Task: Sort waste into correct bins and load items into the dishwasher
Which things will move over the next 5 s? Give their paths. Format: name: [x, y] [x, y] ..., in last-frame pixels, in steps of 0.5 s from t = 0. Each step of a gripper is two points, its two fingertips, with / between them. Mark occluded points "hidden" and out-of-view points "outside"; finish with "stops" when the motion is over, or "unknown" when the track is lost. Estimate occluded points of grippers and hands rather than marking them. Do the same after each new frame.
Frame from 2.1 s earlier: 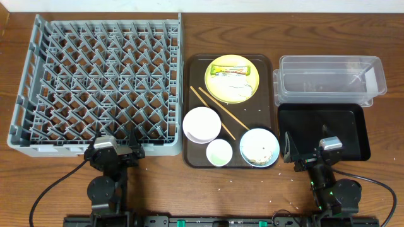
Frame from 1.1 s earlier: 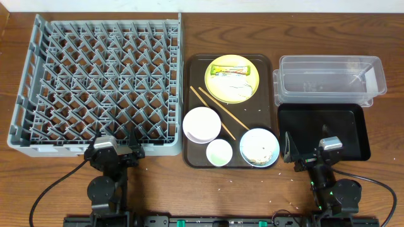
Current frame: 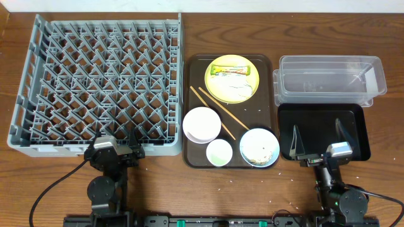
green snack wrapper: [230, 70] [230, 70] [230, 70] [230, 70] [230, 70] [231, 69] [232, 68] [232, 70] [240, 45] [289, 37] [313, 80]
crumpled white napkin: [232, 84] [232, 84] [232, 84] [232, 84] [232, 84] [232, 84] [232, 84] [232, 85] [240, 67] [281, 60] [309, 80]
robot's right gripper: [296, 125]/[335, 120] [307, 110]/[351, 102] [290, 66]/[329, 48] [258, 43]/[285, 27] [227, 72]/[249, 57] [226, 78]/[246, 63] [227, 84]/[244, 68] [238, 84]/[238, 84] [243, 68]/[243, 68] [315, 56]/[315, 56] [329, 68]/[343, 91]

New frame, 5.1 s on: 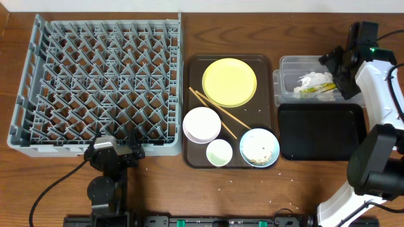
light blue bowl: [259, 148] [259, 148] [259, 148] [260, 148] [261, 148] [263, 149] [265, 148] [275, 136] [291, 117] [309, 110] [316, 111]
rice and food scraps: [259, 153] [259, 153] [259, 153] [259, 153] [260, 153] [262, 154] [264, 153] [275, 141] [292, 122] [309, 120] [315, 132]
robot's right gripper: [328, 63]/[346, 88] [273, 60]/[302, 67] [227, 111]/[251, 106] [236, 132]/[250, 130] [241, 146]/[247, 146] [244, 153]/[249, 152] [246, 154]/[246, 154] [248, 137]/[248, 137] [277, 118]/[277, 118] [298, 110]/[298, 110] [306, 111]/[306, 111]

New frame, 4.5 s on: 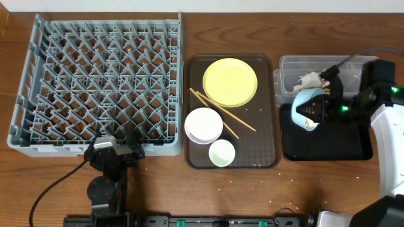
light blue bowl: [309, 110] [317, 111] [330, 113] [338, 115] [332, 116] [306, 114] [262, 112] [264, 129] [263, 140] [259, 147] [258, 148]
rice and food scraps: [309, 120] [315, 133] [318, 138] stops
robot's right gripper: [298, 109]/[298, 109] [308, 111]/[308, 111] [333, 114]/[333, 114] [340, 113]/[340, 113] [339, 113]/[339, 113] [302, 102]/[302, 102] [246, 115]/[246, 115] [249, 137]/[249, 137] [244, 155]/[244, 155] [237, 151]/[243, 150] [226, 130]/[238, 128]

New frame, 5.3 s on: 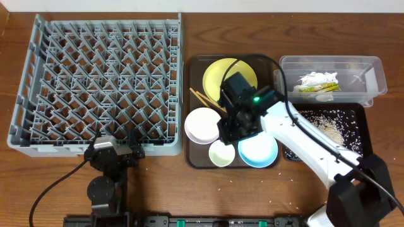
white cup: [222, 153] [222, 153] [222, 153] [222, 149] [218, 136] [228, 99] [226, 95] [224, 94] [221, 89] [214, 75] [197, 79]
robot's left gripper: [102, 133]/[132, 127] [102, 133]/[132, 127] [102, 133]/[132, 127] [102, 133]/[132, 127] [102, 133]/[132, 127] [102, 133]/[132, 127] [107, 128]/[138, 125] [115, 108]/[145, 110] [155, 74]/[168, 70] [176, 94]/[172, 71] [181, 102]/[180, 84]
robot's right gripper: [221, 140]/[236, 135] [225, 149]/[238, 144] [227, 148]/[234, 145] [228, 152]/[228, 152] [224, 139]/[225, 139] [235, 95]/[236, 95] [233, 95]/[233, 95] [230, 92]/[230, 92] [228, 87]/[228, 87] [220, 72]/[220, 72] [194, 78]/[194, 78]

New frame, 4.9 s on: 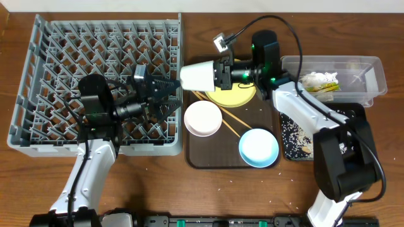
white cup: [198, 76] [193, 94] [189, 98] [187, 97] [186, 97] [170, 82] [156, 80] [155, 103] [155, 118] [157, 121] [159, 122]
robot's left gripper: [180, 101]/[179, 82] [183, 105]/[181, 92] [183, 105]/[182, 93] [182, 103]/[181, 95] [181, 103]/[180, 95] [164, 90]/[164, 81] [149, 92]/[152, 79] [140, 111]/[156, 99] [139, 123]/[158, 115] [146, 129]/[165, 122] [146, 130]/[169, 121]
robot's right gripper: [195, 74]/[195, 74] [186, 93]/[186, 93] [182, 98]/[182, 97] [179, 97]/[179, 97] [192, 87]/[193, 81] [223, 65]/[225, 59] [229, 70]/[238, 67] [232, 76]/[258, 66] [228, 78]/[255, 67] stops

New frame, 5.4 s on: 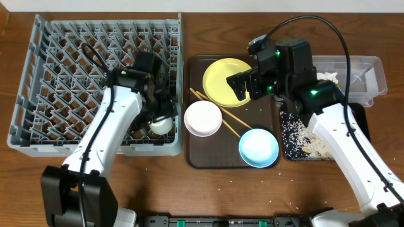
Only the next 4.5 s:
pale pink bowl: [203, 119] [203, 119] [203, 119] [203, 119] [203, 119] [203, 119] [204, 122] [211, 132] stops
robot's left gripper: [145, 125]/[171, 115] [169, 105]/[194, 101] [194, 111]/[208, 112] [202, 119]/[219, 123] [210, 122]/[227, 131] [214, 129]/[227, 138] [213, 137]/[229, 147] [228, 145]/[245, 153] [221, 136]/[239, 143] [194, 110]/[215, 119]
robot's right gripper: [228, 80]/[256, 68] [237, 72]/[265, 66] [268, 66]/[293, 72] [268, 66]/[294, 72] stops

